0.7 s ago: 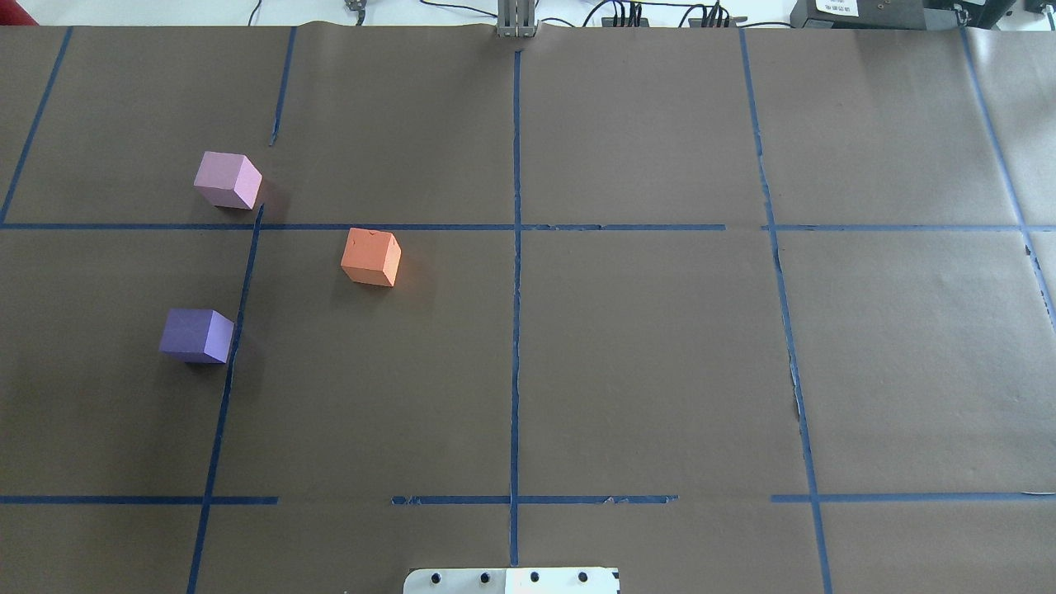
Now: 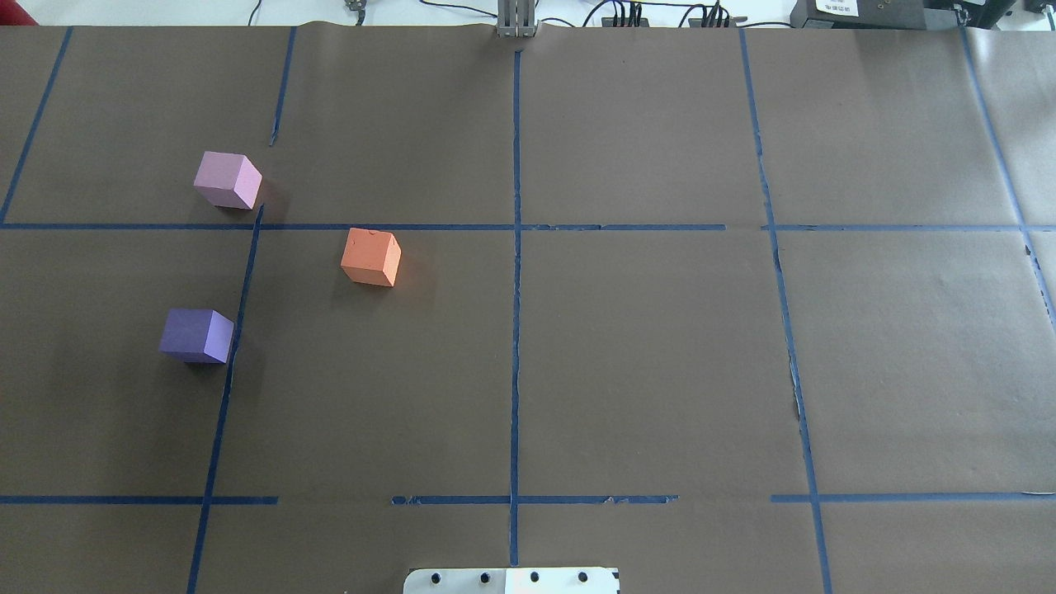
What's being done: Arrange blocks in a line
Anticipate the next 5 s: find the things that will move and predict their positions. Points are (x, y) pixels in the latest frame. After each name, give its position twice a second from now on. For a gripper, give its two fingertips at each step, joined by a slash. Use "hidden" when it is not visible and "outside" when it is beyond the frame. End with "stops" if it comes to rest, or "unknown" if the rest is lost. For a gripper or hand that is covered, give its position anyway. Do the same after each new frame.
orange block: (371, 257) (371, 257) (371, 257) (371, 257) (371, 257) (359, 254) (345, 250) (320, 248) (251, 248) (215, 250) (211, 251)
robot's left gripper: outside outside/(21, 159) (221, 171)/(279, 181) (332, 220)/(390, 227) (342, 239)/(400, 242) (350, 261)/(406, 263) (359, 260)/(403, 262) (299, 252)/(335, 253) (227, 253)/(264, 252) (195, 258)/(233, 258) (192, 258)/(230, 259)

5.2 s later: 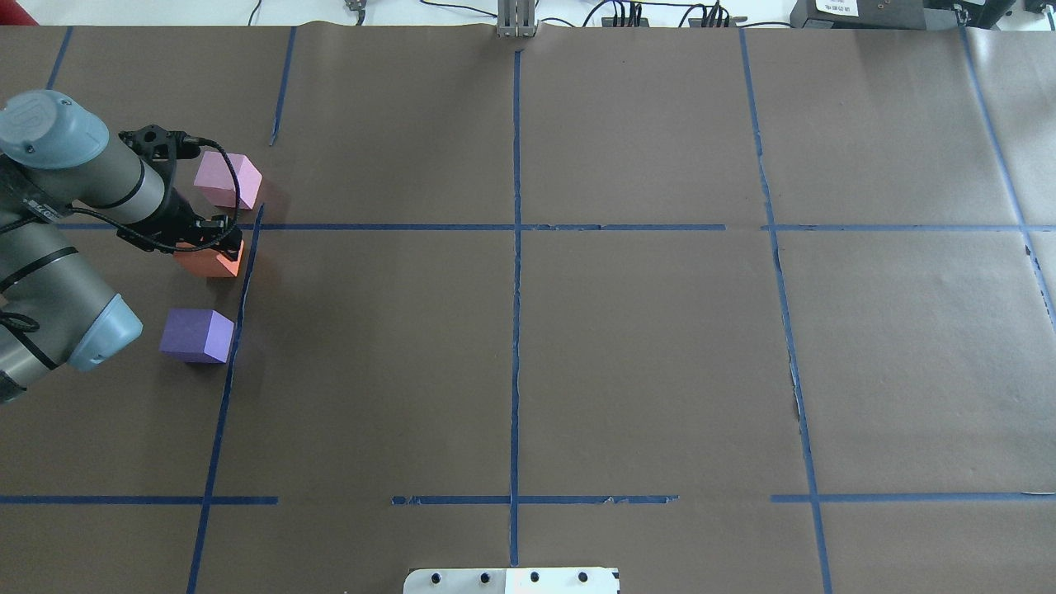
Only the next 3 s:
robot's left gripper: (191, 257)/(232, 257) (180, 244)/(239, 245) (94, 183)/(158, 187) outside outside outside outside

